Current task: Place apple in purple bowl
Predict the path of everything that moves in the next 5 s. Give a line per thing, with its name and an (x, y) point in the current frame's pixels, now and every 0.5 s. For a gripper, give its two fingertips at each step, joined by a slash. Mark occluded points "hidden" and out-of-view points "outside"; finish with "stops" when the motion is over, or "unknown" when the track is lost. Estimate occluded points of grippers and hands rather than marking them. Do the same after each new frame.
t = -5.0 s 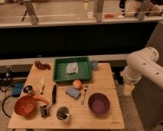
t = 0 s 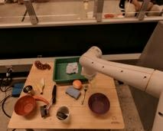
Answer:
robot's right gripper: (93, 88)/(82, 75) (91, 88)/(80, 75) (89, 88)/(78, 77) (88, 89)/(77, 77) (87, 88)/(73, 79) (86, 86)/(70, 84) (82, 86)/(67, 88) (81, 86)/(66, 87) (80, 86)/(68, 87) (76, 87)/(73, 87) (76, 86)/(74, 86)

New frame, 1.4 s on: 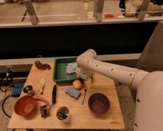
orange-red apple: (77, 84) (77, 84) (77, 85) (77, 85) (77, 85) (77, 85) (77, 85) (77, 85) (79, 86) (81, 87) (83, 88)
robot's right gripper: (88, 88)/(77, 77) (87, 88)/(75, 78) (87, 86)/(71, 83) (83, 86)/(68, 87) (81, 86)/(66, 87) (80, 86)/(66, 87) (77, 87)/(72, 87) (76, 86)/(74, 86) (77, 87)/(76, 87) (79, 87)/(77, 87) (82, 88)/(81, 88)

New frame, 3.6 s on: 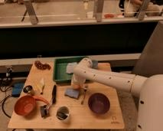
orange-red apple: (77, 85) (79, 86) (81, 88) (84, 89) (86, 90) (89, 91) (91, 92) (94, 94) (96, 95) (98, 96) (101, 97)
purple bowl: (99, 103) (99, 104) (99, 105) (99, 105) (100, 106) (100, 107) (100, 107) (100, 108) (100, 109) (101, 109) (101, 110)
robot's right gripper: (76, 86)/(74, 86) (78, 87)/(76, 87) (80, 87)/(78, 87) (83, 88)/(82, 88) (87, 89)/(85, 89) (90, 90)/(88, 90) (93, 92)/(91, 92) (95, 94)/(93, 94) (96, 95)/(94, 95) (97, 97)/(96, 97) (99, 99)/(97, 99)

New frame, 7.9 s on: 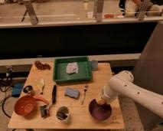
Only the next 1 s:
orange-red apple: (101, 101) (99, 103) (97, 106)
robot's right gripper: (101, 103)/(99, 103) (101, 104)/(99, 104) (103, 108)/(95, 112)

